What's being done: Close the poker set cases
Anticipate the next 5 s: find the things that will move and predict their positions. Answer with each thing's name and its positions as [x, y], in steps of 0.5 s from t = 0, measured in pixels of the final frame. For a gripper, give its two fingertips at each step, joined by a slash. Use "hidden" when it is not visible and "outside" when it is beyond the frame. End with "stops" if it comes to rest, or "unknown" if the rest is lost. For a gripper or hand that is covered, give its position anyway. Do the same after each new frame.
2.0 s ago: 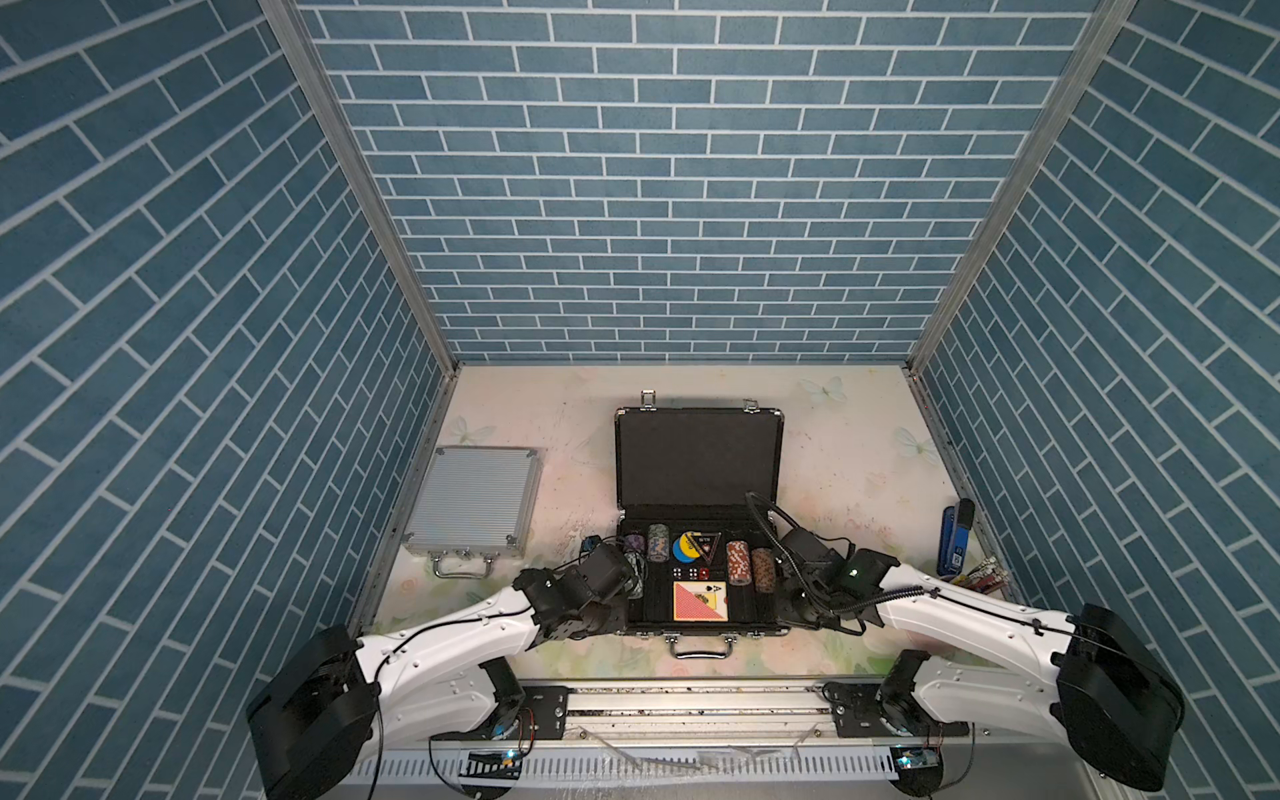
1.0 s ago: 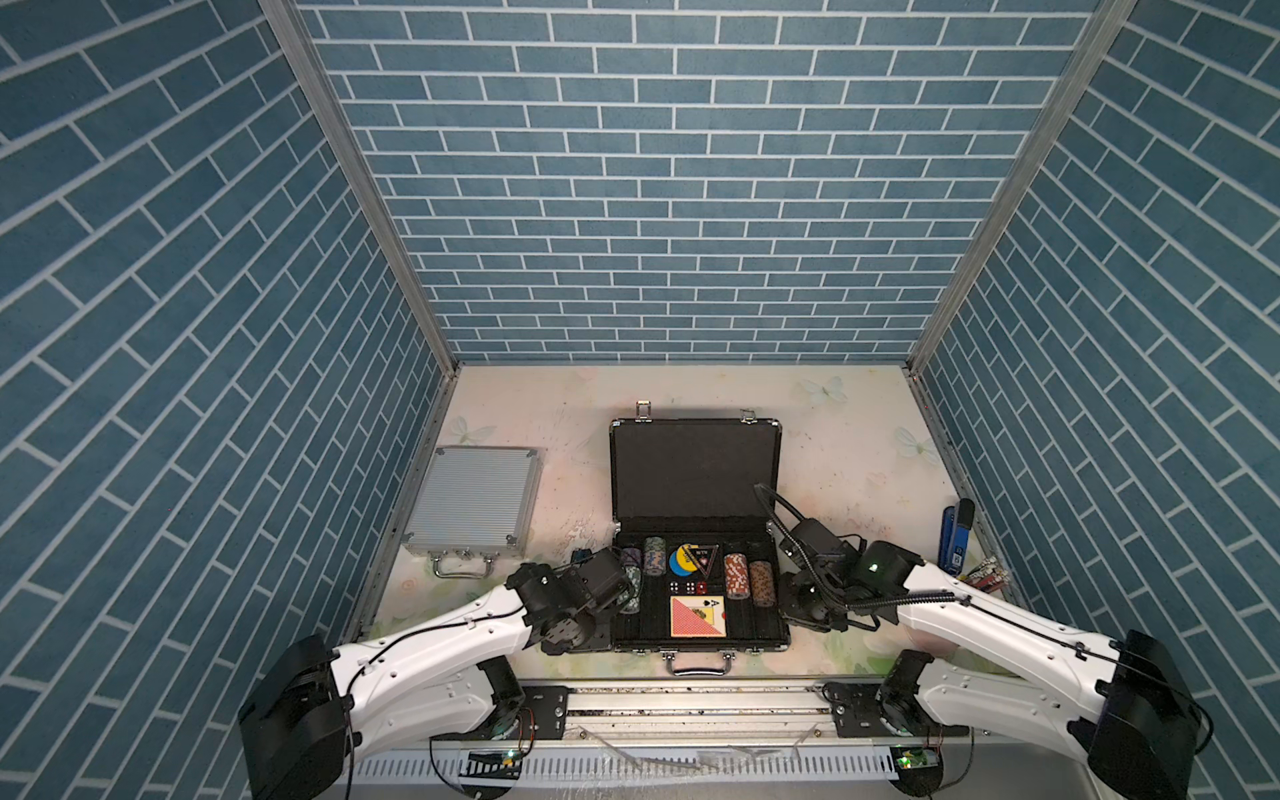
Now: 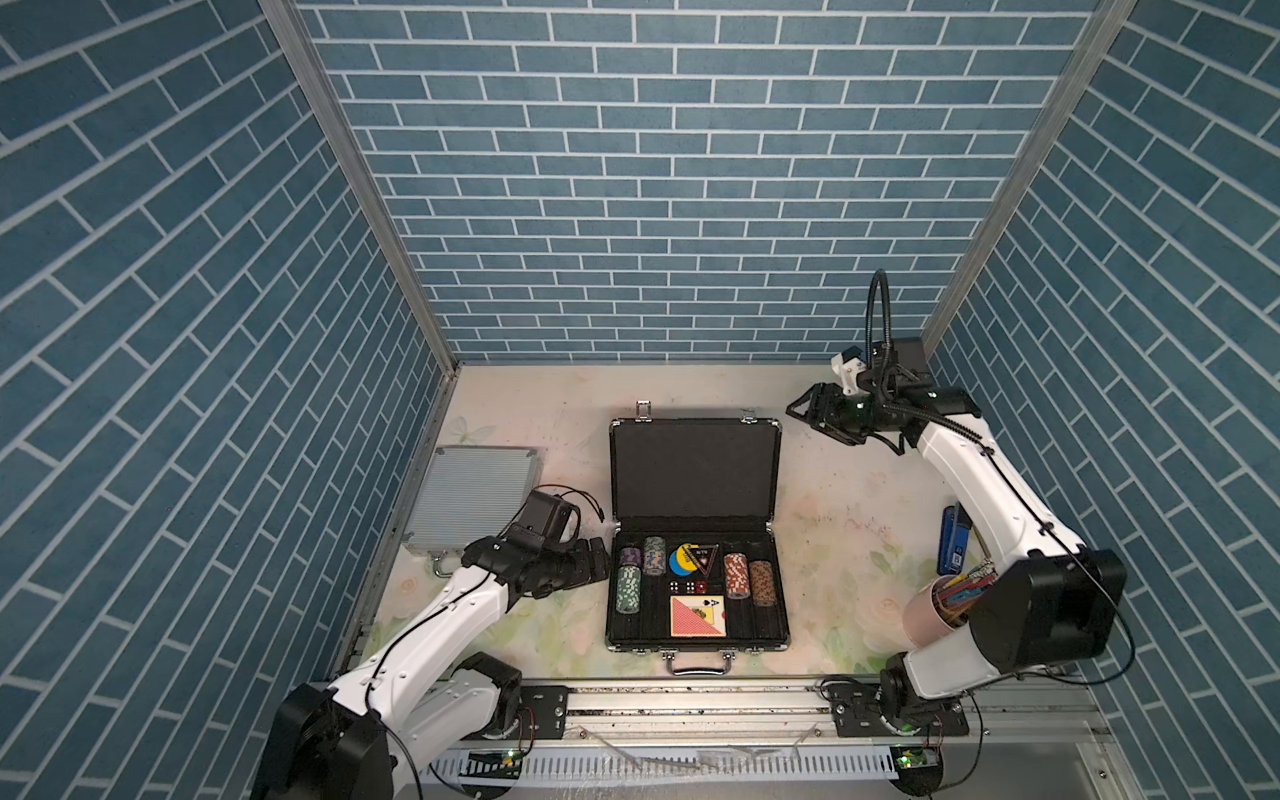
black poker set case: [696, 536] [696, 536] [696, 538] [696, 552] [698, 582] [698, 586] [698, 586] [688, 580] [680, 562] [690, 556] [687, 552]
left gripper: [608, 574]/[604, 546] [607, 570]/[600, 543] [606, 568]/[598, 542] [602, 570]/[594, 544] [594, 576]/[586, 550] [596, 576]/[588, 550] [604, 618]/[601, 588] [630, 626]/[628, 592] [650, 610]/[648, 580] [662, 606]/[660, 574] [663, 603]/[661, 571]
right gripper: [786, 412]/[796, 402] [766, 416]/[776, 408] [760, 422]/[768, 414] [762, 446]/[770, 436] [776, 502]/[766, 488] [782, 544]/[772, 528] [767, 569]/[767, 555] [746, 550]/[748, 538] [714, 498]/[716, 486] [762, 564]/[766, 552] [756, 560]/[760, 549]

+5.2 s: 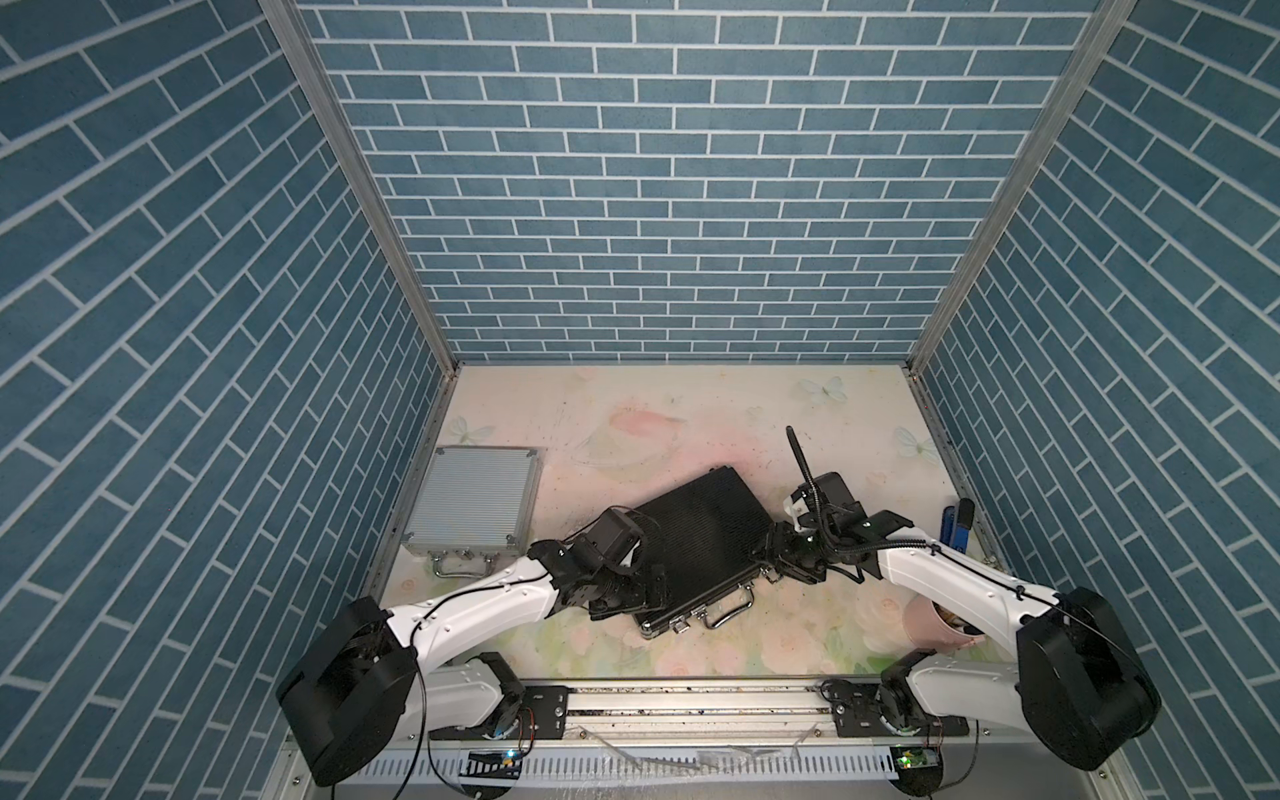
left gripper: [664, 602]/[662, 570] [653, 550]/[655, 520] [648, 511]/[657, 485] stops
right gripper: [754, 558]/[758, 548] [740, 539]/[744, 529] [732, 524]/[736, 514] [748, 519]/[752, 509] [751, 525]/[755, 516] [750, 534]/[754, 526] [750, 541]/[754, 533] [749, 542]/[753, 534] [747, 541]/[751, 533] [752, 550]/[756, 542] [705, 577]/[709, 567]

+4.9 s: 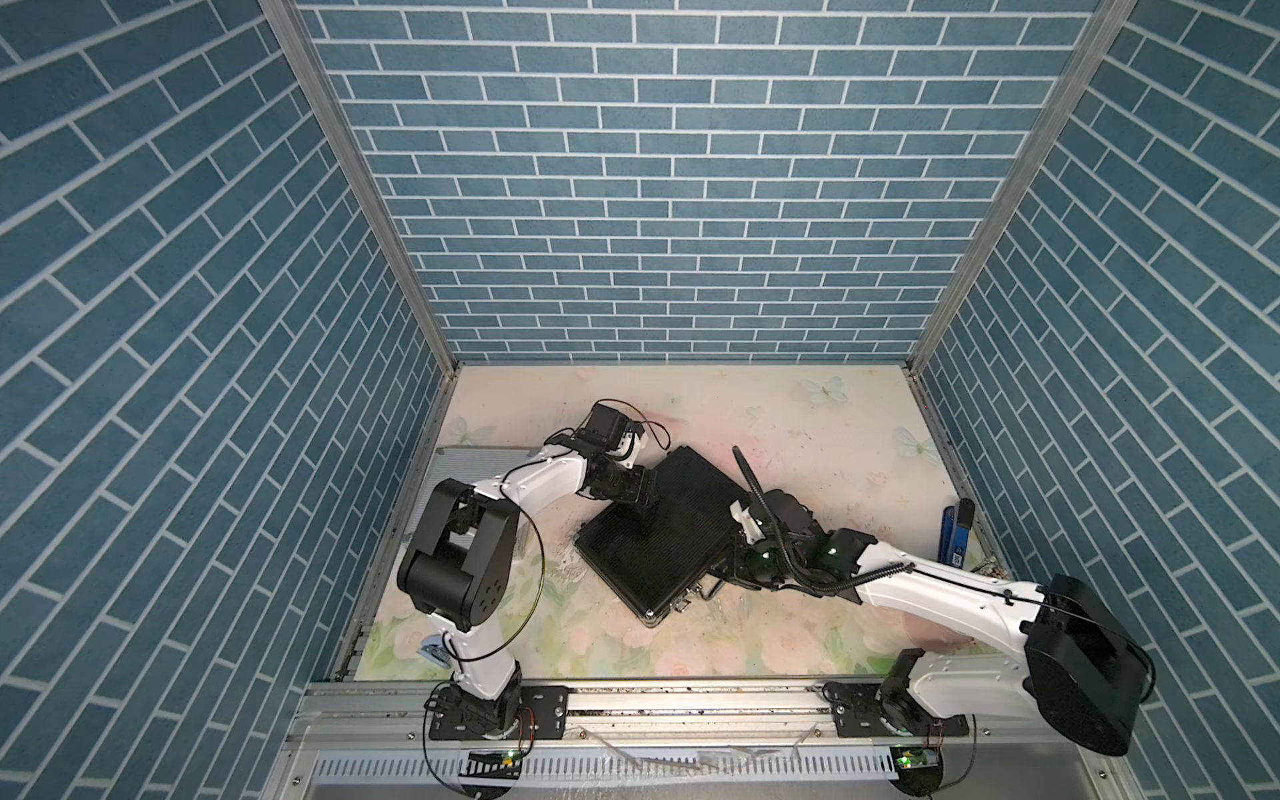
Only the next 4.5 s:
left gripper: [646, 506]/[656, 480] [646, 506]/[656, 480] [646, 506]/[656, 480] [646, 507]/[656, 480] [646, 508]/[655, 480] [642, 514]/[648, 486] [618, 492]/[618, 464] [577, 496]/[577, 468] [554, 498]/[554, 468] [547, 500]/[547, 470]
right gripper: [708, 574]/[712, 564] [683, 595]/[687, 585] [678, 612]/[682, 602] [680, 614]/[684, 604] [684, 610]/[687, 600] [708, 576]/[710, 564] [756, 498]/[758, 486] [802, 480]/[804, 465] [837, 491]/[839, 469] [841, 498]/[843, 474]

